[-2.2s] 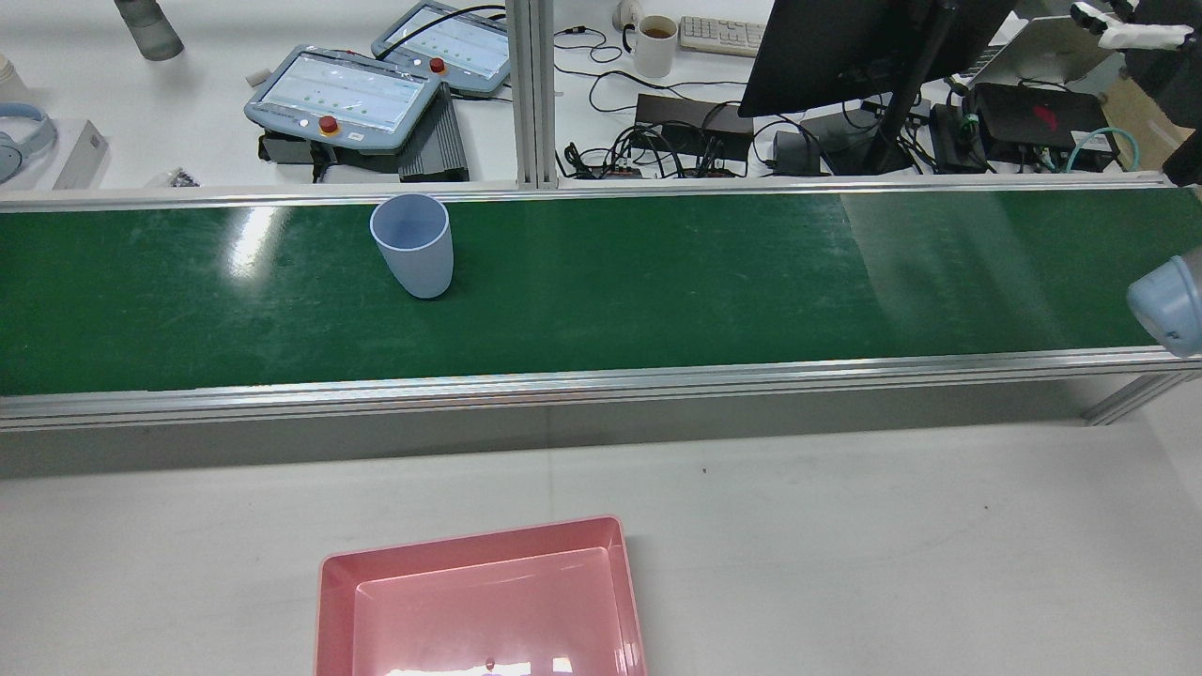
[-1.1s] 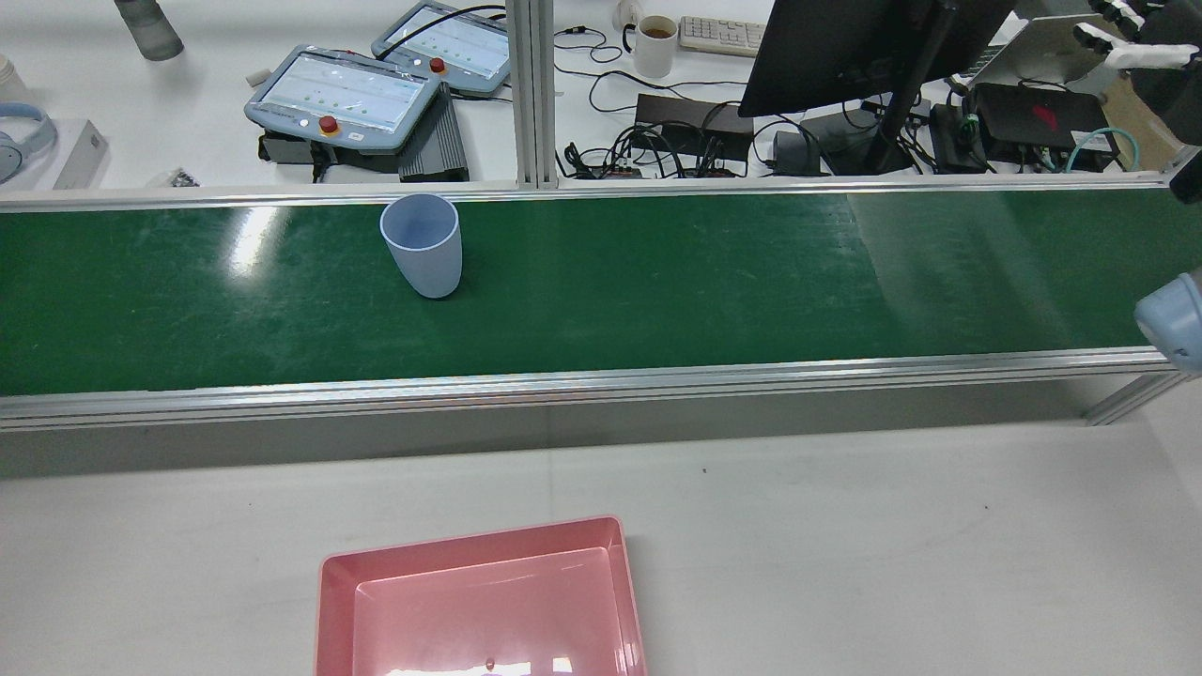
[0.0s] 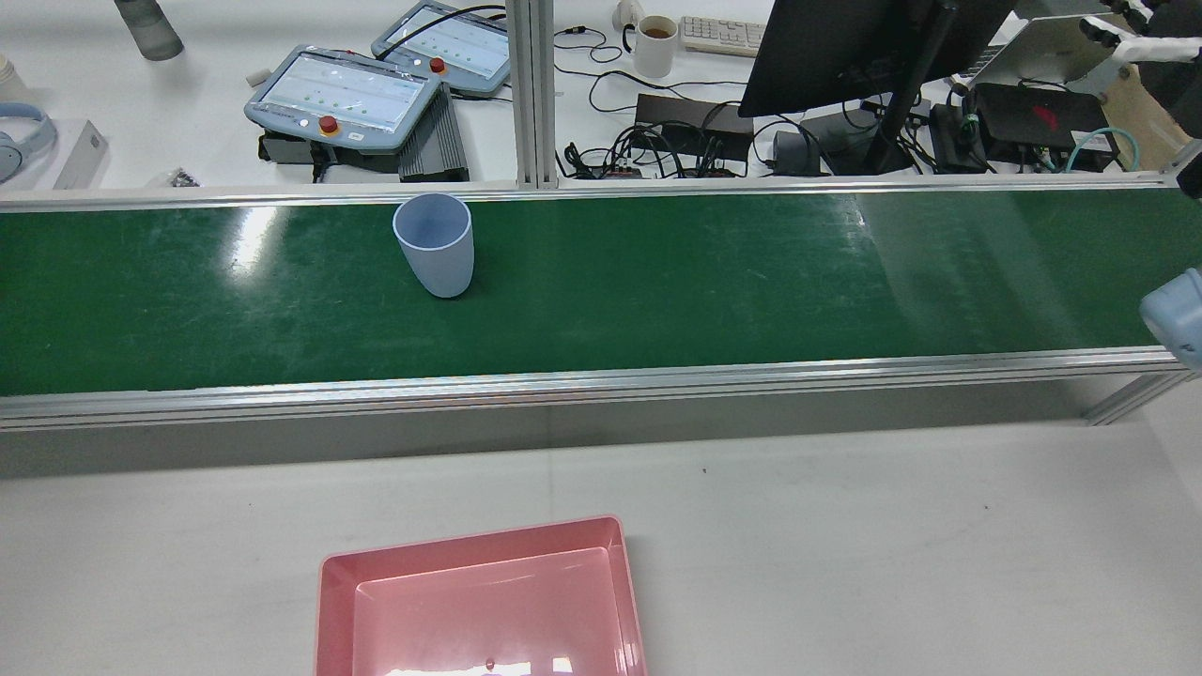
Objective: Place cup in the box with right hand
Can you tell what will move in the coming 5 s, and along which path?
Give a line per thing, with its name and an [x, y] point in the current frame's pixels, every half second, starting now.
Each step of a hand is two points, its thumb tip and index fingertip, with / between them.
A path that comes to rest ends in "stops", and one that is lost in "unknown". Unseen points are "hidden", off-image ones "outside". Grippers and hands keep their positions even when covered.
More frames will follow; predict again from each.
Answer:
light blue plastic cup: [436, 244] [439, 244] [445, 244] [451, 244] [456, 244] [461, 244] [467, 244] [472, 242] [476, 242] stops
black and white robot hand: [1114, 54]/[1082, 23] [1092, 64]/[1060, 32] [1077, 75]/[1032, 11] [1067, 83]/[1022, 14] [1042, 88]/[995, 16] [991, 97]/[942, 24] [949, 131]/[900, 56] [896, 138]/[854, 47] [841, 178]/[815, 71] [848, 188]/[834, 83] [870, 207]/[854, 117]

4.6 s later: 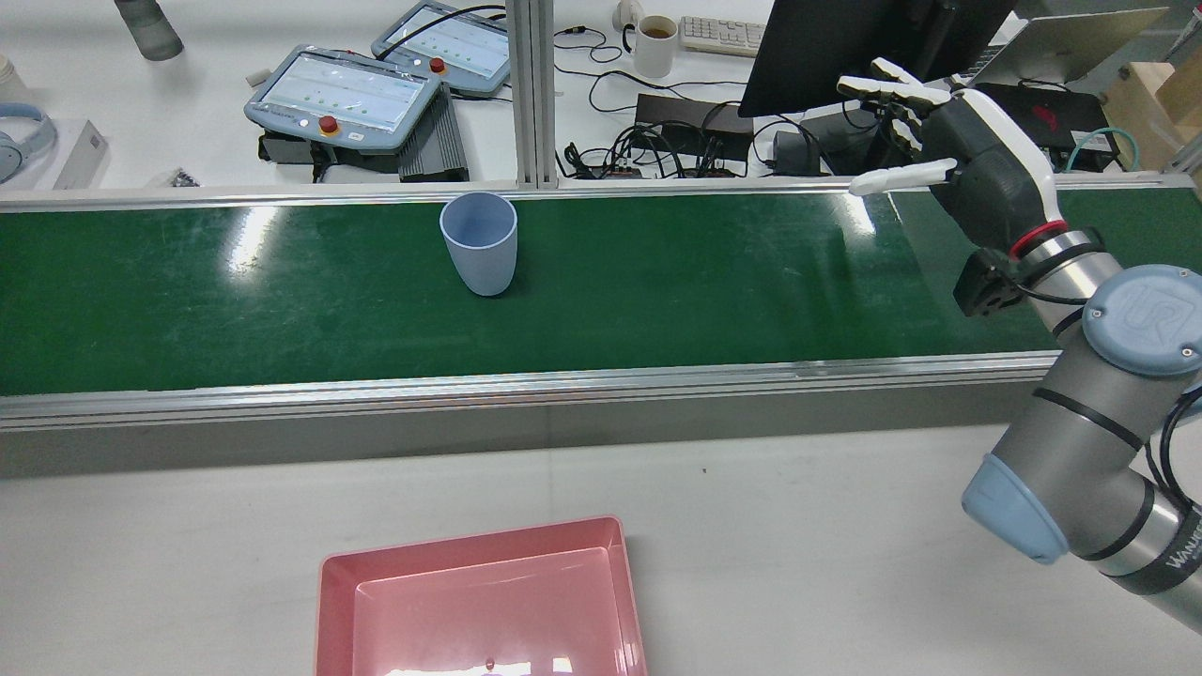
light blue plastic cup: [481, 242] [486, 242] [492, 242] [497, 242] [502, 242] [507, 242] [512, 242] [517, 242] [521, 242] stops
black and white robot hand: [851, 188]/[838, 84] [872, 209]/[856, 121] [873, 210]/[857, 124] [871, 209]/[854, 123] [868, 208]/[852, 123] [866, 207]/[849, 122] [832, 207]/[816, 122] [798, 207]/[783, 122] [753, 217]/[738, 131] [680, 238]/[665, 150] [662, 245]/[653, 157]

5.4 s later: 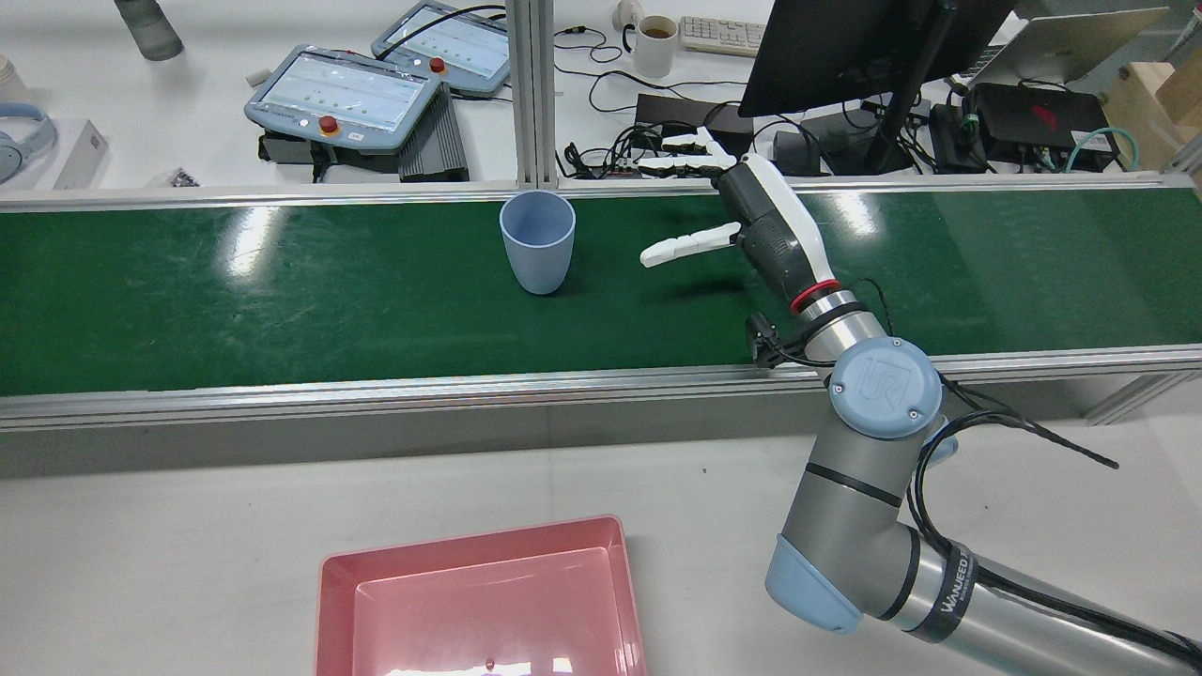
light blue plastic cup: [539, 240] [544, 240] [546, 240] [552, 240] [559, 240] [565, 240] [570, 240] [574, 240] [577, 240] [581, 240] [588, 240]
black and white robot hand: [642, 259]/[637, 165] [637, 264]/[633, 172] [638, 261]/[633, 167] [623, 269]/[625, 179] [619, 272]/[623, 182] stops

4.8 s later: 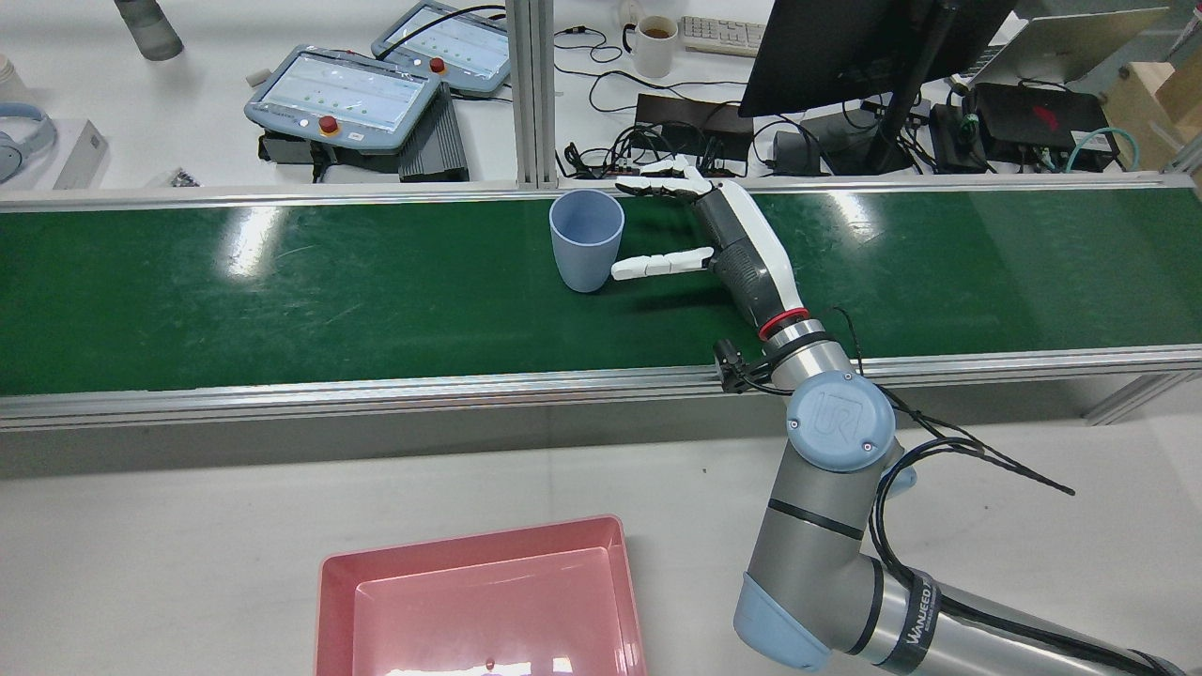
light blue plastic cup: [586, 240] [591, 240] [595, 240] [601, 239] [607, 238] [610, 238] [616, 239] [620, 239] stops
black and white robot hand: [612, 270]/[616, 182] [607, 272]/[611, 184] [605, 274]/[607, 186] [602, 275]/[604, 186] [599, 276]/[601, 186] [597, 275]/[601, 186] [595, 272]/[601, 186] [594, 274]/[600, 189] [593, 275]/[598, 193] stops

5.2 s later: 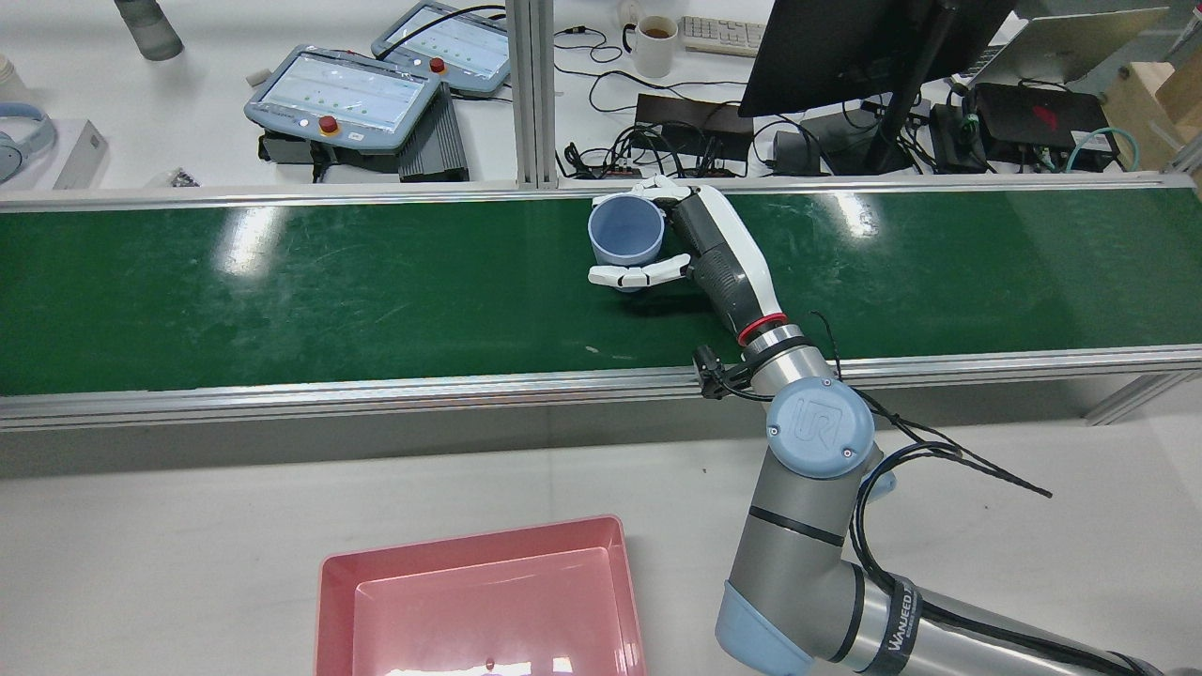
light blue plastic cup: [625, 242] [583, 232] [506, 353] [436, 472] [520, 532] [506, 536] [492, 541] hidden hidden hidden hidden
black and white robot hand: [590, 274]/[594, 201] [551, 284]/[544, 193] [474, 416]/[456, 314] [404, 545]/[376, 432] [487, 603]/[466, 486] [474, 616]/[452, 482] [461, 630]/[439, 478] [497, 551]/[478, 413] [563, 417]/[548, 310] [628, 283]/[619, 207] [785, 178]/[781, 112]

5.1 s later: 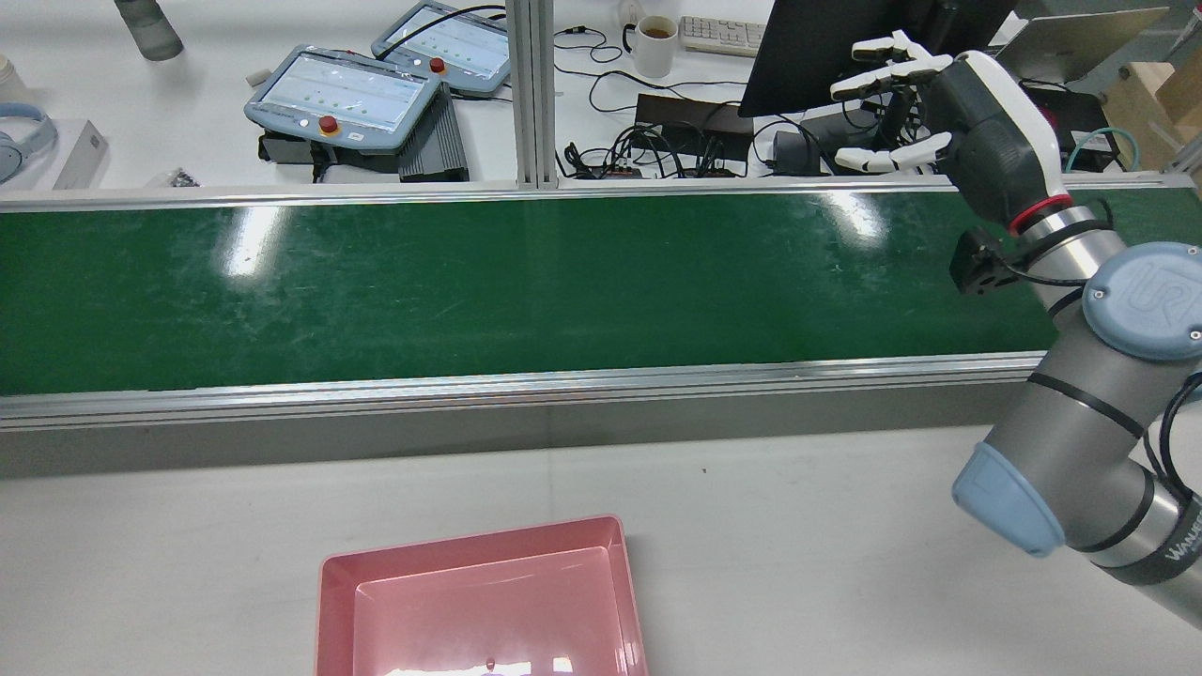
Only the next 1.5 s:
black and white robot hand: [836, 156]/[832, 90] [882, 144]/[880, 69] [954, 143]/[959, 57] [970, 143]/[979, 58]

